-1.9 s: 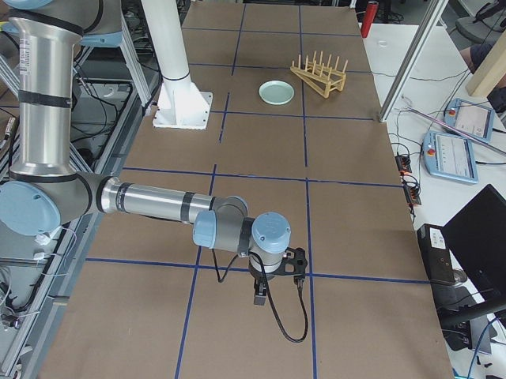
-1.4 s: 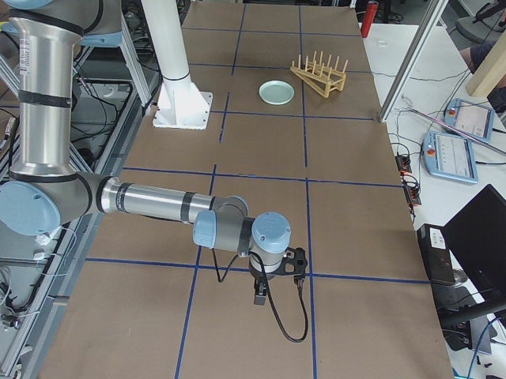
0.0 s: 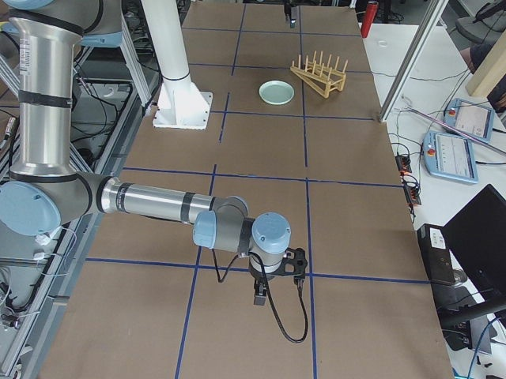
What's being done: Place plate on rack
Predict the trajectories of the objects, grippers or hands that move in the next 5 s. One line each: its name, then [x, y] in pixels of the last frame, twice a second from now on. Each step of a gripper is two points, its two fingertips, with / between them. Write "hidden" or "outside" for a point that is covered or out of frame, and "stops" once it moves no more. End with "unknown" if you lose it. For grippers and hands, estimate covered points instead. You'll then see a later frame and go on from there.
pale green plate: [277, 92] [277, 92] [277, 92] [277, 92] [277, 92] [279, 90] [286, 86] [296, 74] [313, 54] [334, 36] [338, 38]
right gripper: [293, 27]/[288, 21] [287, 56]/[282, 49] [284, 78]/[279, 71] [283, 88]/[279, 83] [283, 99]/[280, 95] [285, 101]/[284, 98] [293, 92]/[291, 89] [304, 73]/[303, 70] [321, 45]/[319, 44] [339, 20]/[337, 21] [343, 22]/[340, 23]

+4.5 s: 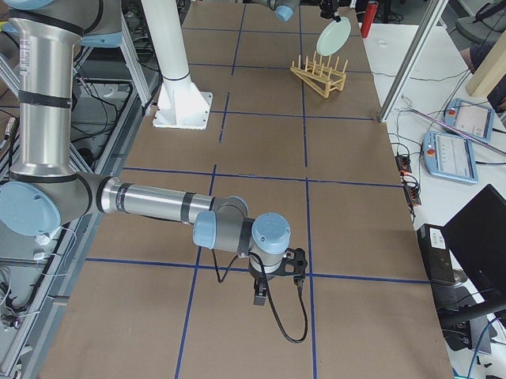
pale green plate: [334, 36] [338, 38] [341, 40] [341, 44] [338, 50] [335, 57] [334, 61] stops
right gripper: [339, 20]/[337, 21] [343, 22]/[340, 23] [346, 24]/[344, 25] [346, 29]/[344, 30] [343, 35]/[341, 36] [340, 41]/[337, 43] [339, 44]/[335, 47] [340, 41]/[334, 49] [342, 34]/[334, 45] outside outside

